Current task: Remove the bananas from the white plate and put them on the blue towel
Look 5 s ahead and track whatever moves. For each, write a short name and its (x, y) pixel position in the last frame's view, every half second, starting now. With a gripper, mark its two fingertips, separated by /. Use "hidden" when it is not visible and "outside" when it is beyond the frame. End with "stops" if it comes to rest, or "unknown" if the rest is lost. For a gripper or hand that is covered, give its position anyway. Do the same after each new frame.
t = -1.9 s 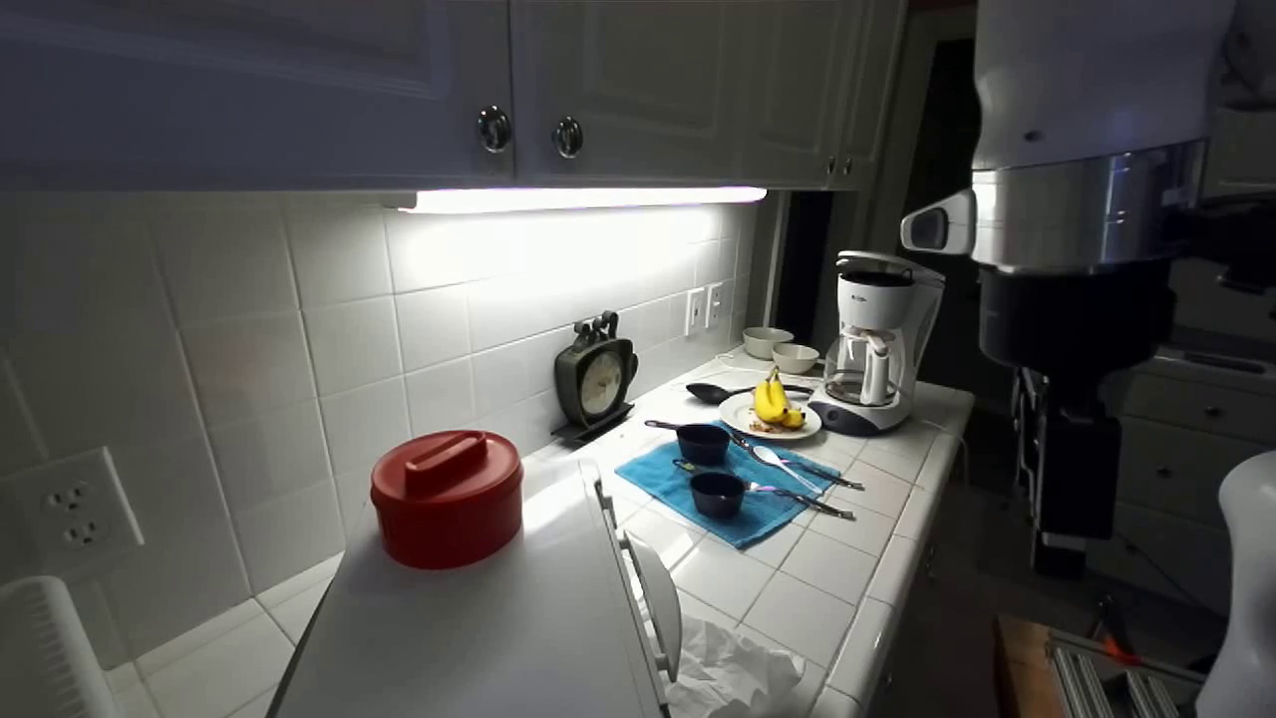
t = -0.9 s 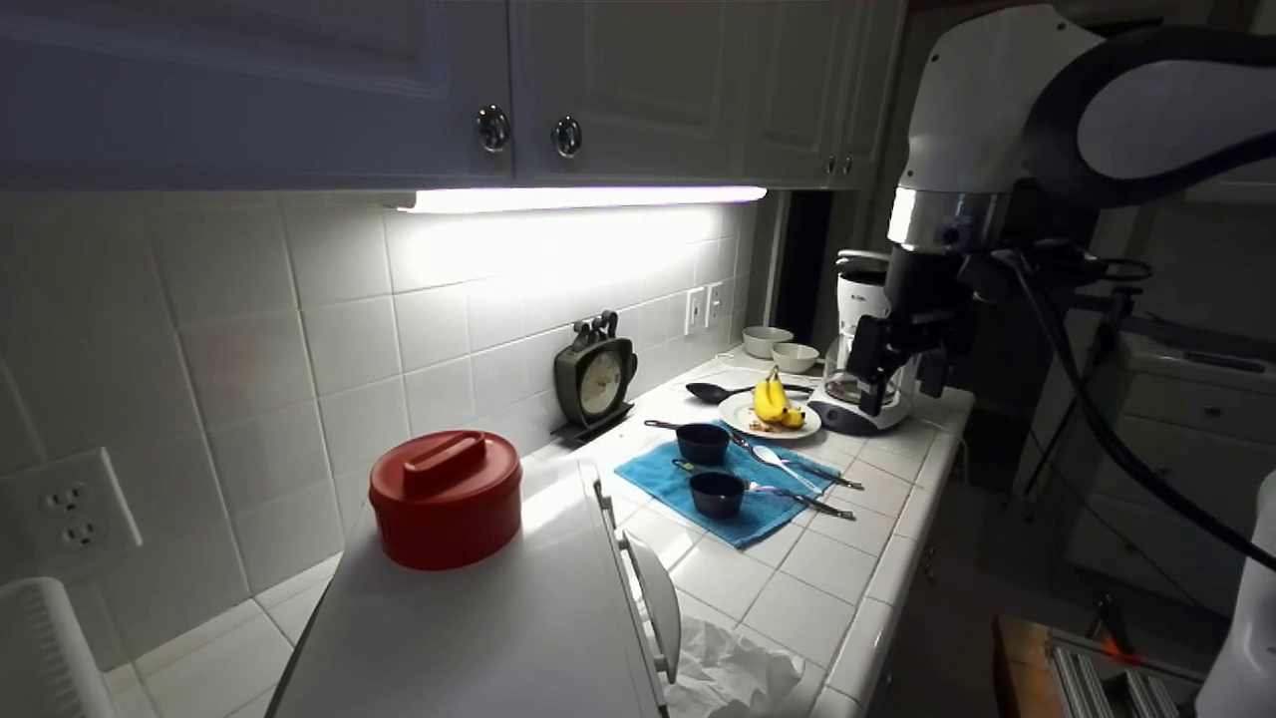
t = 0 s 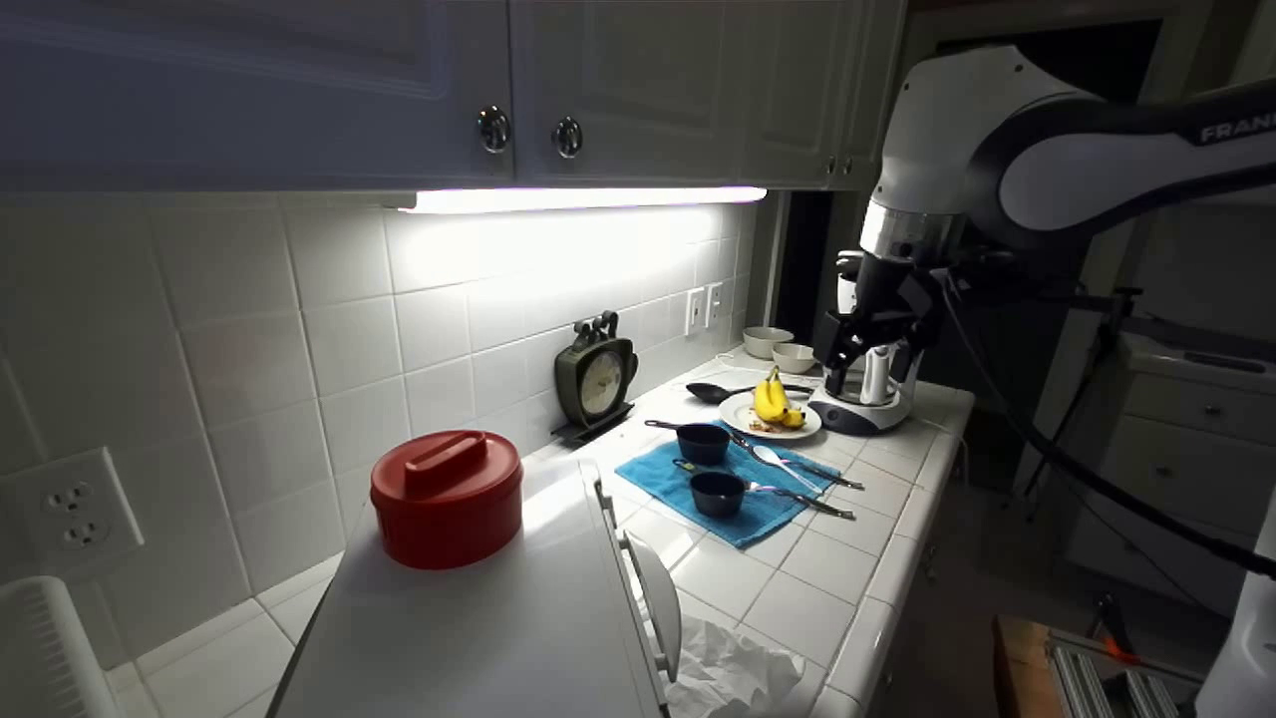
gripper: (894, 377)/(835, 389) (868, 373)/(814, 377) (862, 374)/(809, 377) (854, 372)/(802, 372) (842, 371)/(796, 367) (832, 375)/(788, 373) (827, 373)/(785, 373) (811, 375)/(771, 375) (798, 379)/(761, 382) stops

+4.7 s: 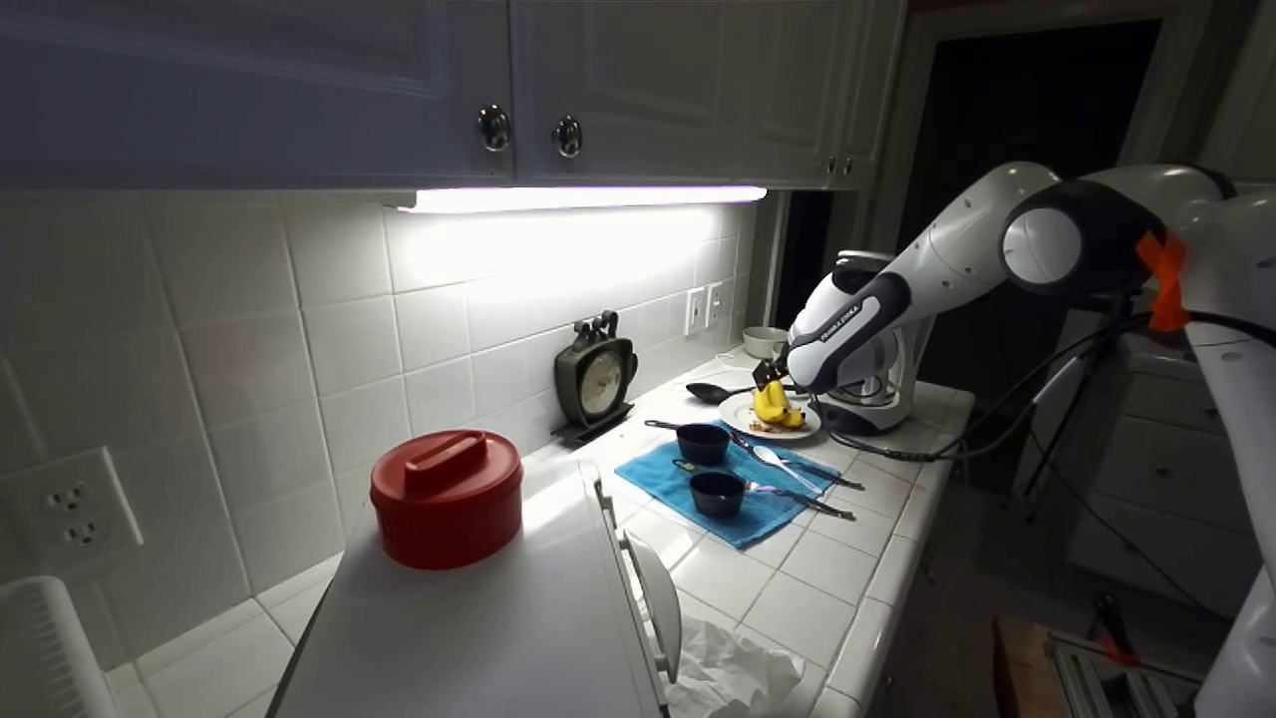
bunch of yellow bananas: (776, 405) (776, 405) (774, 405) (771, 403) (768, 401) (765, 396) (762, 391) (760, 387) (761, 396) (761, 428) (770, 445)
gripper: (796, 381)/(761, 387) (789, 381)/(754, 387) (780, 380)/(750, 385) (769, 381)/(757, 382) (760, 372)/(756, 372) (754, 358)/(750, 358) (755, 349)/(751, 349) (759, 341)/(754, 341) (756, 346)/(752, 347) (756, 380)/(752, 382) (767, 396)/(762, 398)

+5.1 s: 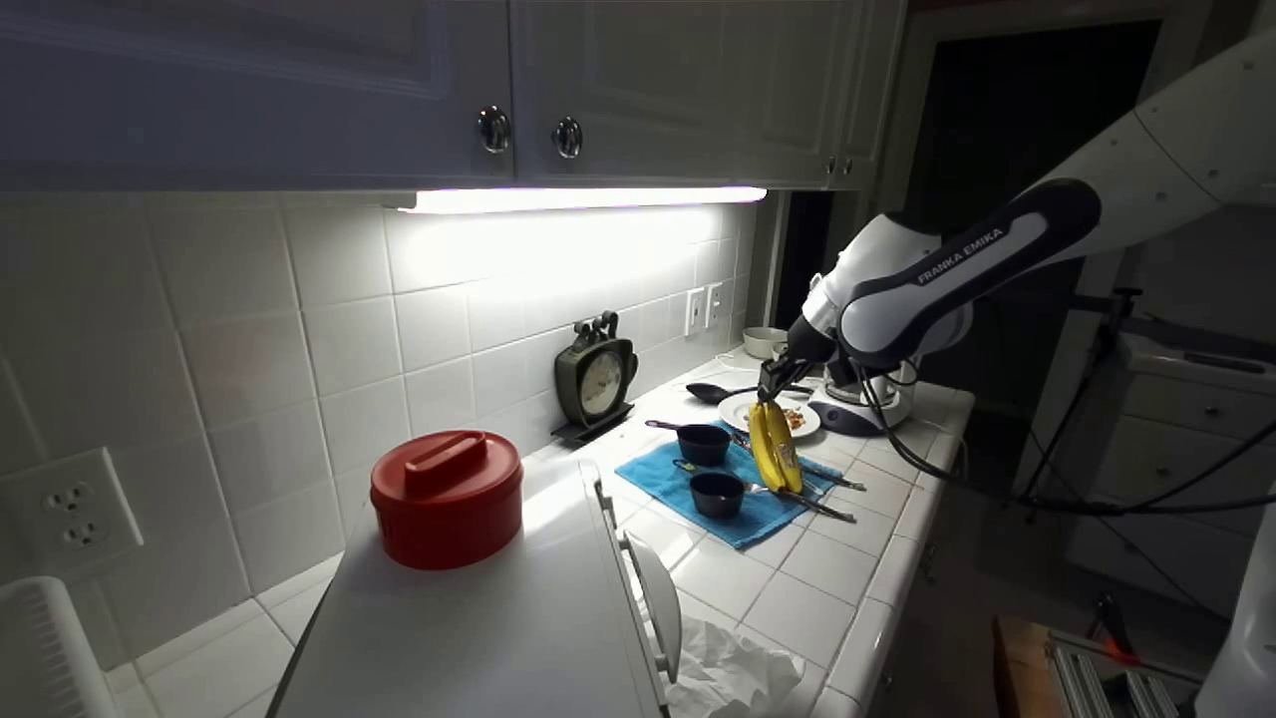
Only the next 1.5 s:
gripper: (768, 395)/(762, 398) (786, 389)/(762, 396) (823, 374)/(787, 385) (853, 360)/(816, 375)

